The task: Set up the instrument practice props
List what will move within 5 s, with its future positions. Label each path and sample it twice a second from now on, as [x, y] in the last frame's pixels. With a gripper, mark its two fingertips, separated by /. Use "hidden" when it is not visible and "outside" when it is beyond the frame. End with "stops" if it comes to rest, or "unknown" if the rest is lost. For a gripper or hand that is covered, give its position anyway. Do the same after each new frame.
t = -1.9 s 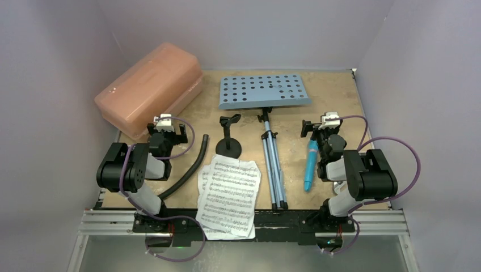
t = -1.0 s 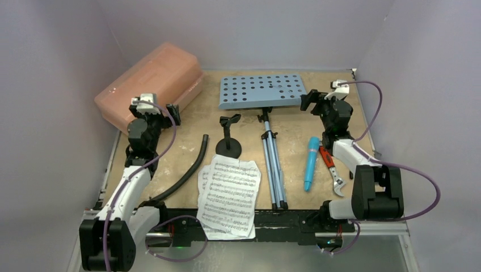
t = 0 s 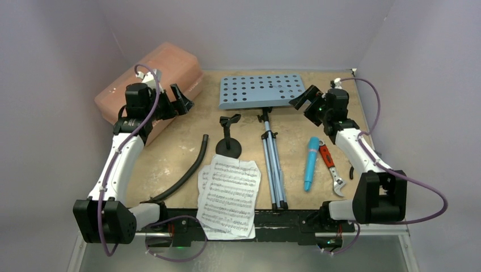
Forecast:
black microphone stand: [228, 138] [228, 138] [228, 138] [228, 138] [228, 138] [228, 138] [225, 128] [231, 114] [273, 94] [301, 82] [325, 76]
left gripper: [174, 84]/[192, 104] [193, 85]/[211, 108] [189, 81]/[210, 102] [186, 78]/[208, 99] [187, 77]/[208, 98] [187, 73]/[209, 94] [180, 69]/[204, 89] [172, 67]/[198, 85] [168, 68]/[194, 85] [167, 70]/[193, 86] [167, 72]/[194, 88]
right gripper: [290, 102]/[306, 115] [260, 111]/[277, 124] [238, 111]/[245, 122] [229, 112]/[233, 122] [228, 113]/[231, 121] [227, 116]/[229, 120] [225, 104]/[226, 109] [231, 88]/[232, 93] [277, 62]/[277, 67] [309, 53]/[310, 58] [337, 48]/[337, 53]

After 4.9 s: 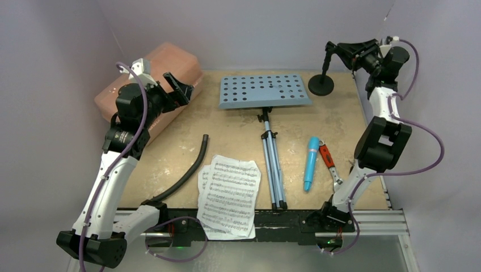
black microphone stand: [324, 73] [332, 96] [338, 101] [343, 105] stops
left gripper: [167, 72]/[193, 88] [170, 73]/[197, 88] [171, 73]/[197, 88] [171, 72]/[198, 88] [173, 72]/[198, 89] [176, 73]/[200, 91] [186, 83]/[206, 104] [203, 95]/[220, 117] [244, 116]/[252, 138] [278, 132]/[276, 155] [279, 150]/[261, 152]
right gripper: [336, 45]/[336, 50] [344, 69]/[343, 74] [349, 70]/[350, 81] [354, 72]/[357, 88] [356, 67]/[366, 85] [341, 53]/[353, 67] [304, 88]/[321, 98] [291, 117]/[309, 125] [294, 120]/[312, 128] [296, 120]/[315, 128] [297, 118]/[316, 127]

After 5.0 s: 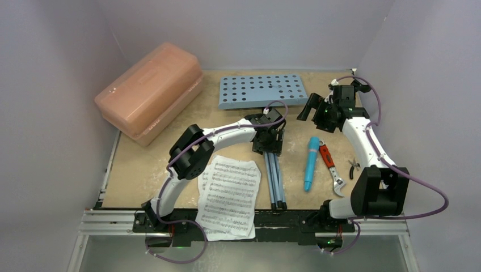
left gripper: [280, 150]/[262, 153] [272, 152]/[257, 151] [272, 144]/[263, 154] [255, 119]/[255, 141] [236, 107]/[243, 131] [227, 111]/[238, 133] [226, 116]/[239, 138] [227, 117]/[241, 139] [229, 118]/[243, 140] [242, 129]/[251, 150] [260, 144]/[260, 162]
right gripper: [297, 119]/[316, 127] [296, 113]/[314, 120] [295, 110]/[312, 117] [279, 116]/[294, 119] [265, 122]/[280, 125] [260, 127]/[274, 130] [259, 125]/[272, 129] [260, 124]/[272, 127] stops

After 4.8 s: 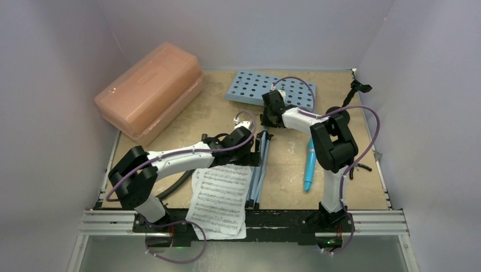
light blue music stand: [268, 119] [268, 120] [269, 121] [269, 122] [274, 108] [278, 84] [282, 65] [283, 54] [280, 48] [277, 44] [272, 42]
left gripper: [259, 142]/[260, 162] [262, 146]/[260, 162] [266, 151]/[260, 162] [269, 155]/[260, 162] [273, 152]/[263, 159] [276, 145]/[267, 153] [278, 140]/[270, 148] [279, 134]/[271, 142] [278, 127]/[269, 134] [275, 121]/[266, 129] [272, 119]/[263, 126]
right gripper: [262, 123]/[271, 125] [263, 123]/[272, 125] [264, 123]/[273, 125] [265, 123]/[274, 125] [270, 115]/[279, 117] [275, 104]/[283, 106] [277, 94]/[285, 97] [277, 87]/[284, 90] [274, 79]/[281, 85] [270, 72]/[276, 78] [267, 70]/[273, 76]

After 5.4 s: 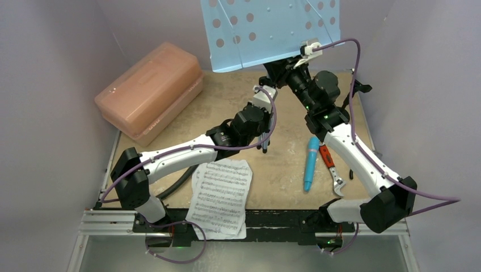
light blue music stand: [271, 42] [266, 51] [271, 58] [267, 69] [263, 75] [263, 74] [264, 74] [264, 73] [261, 69] [257, 61] [257, 58]
left gripper: [271, 118]/[262, 125] [269, 126]/[260, 133] [271, 133]/[262, 141] [260, 135]/[257, 146] [254, 136]/[258, 147] [252, 139]/[261, 149] [260, 135]/[268, 144] [264, 132]/[269, 139] [263, 128]/[266, 133] [255, 128]/[257, 134] [249, 128]/[249, 135]
right gripper: [267, 71]/[273, 77] [265, 84]/[271, 90] [272, 96]/[277, 102] [275, 105]/[280, 112] [274, 112]/[280, 119] [274, 112]/[280, 119] [274, 112]/[280, 119] [274, 112]/[280, 118] [273, 108]/[279, 114] [270, 100]/[275, 107] [270, 96]/[276, 103]

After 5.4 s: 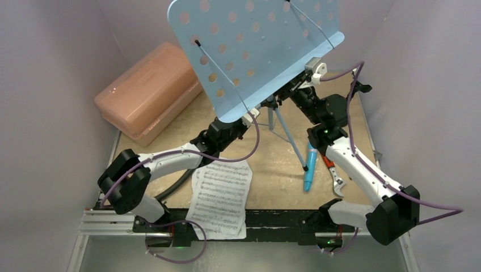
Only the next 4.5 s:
light blue music stand: [256, 56] [271, 52] [281, 48] [284, 46] [284, 46] [284, 46] [282, 48] stops
left gripper: [244, 128]/[243, 135] [243, 125]/[241, 132] [245, 121]/[242, 129] [245, 119]/[243, 127] [244, 117]/[242, 126] [245, 112]/[246, 121] [245, 116]/[248, 123] [246, 114]/[249, 122] [246, 112]/[247, 120] [249, 109]/[250, 117]
right gripper: [271, 93]/[276, 100] [272, 89]/[277, 96] [275, 85]/[280, 98] [275, 93]/[280, 111] [271, 110]/[279, 129] [263, 122]/[272, 137] [260, 128]/[270, 140] [259, 131]/[270, 141] stops

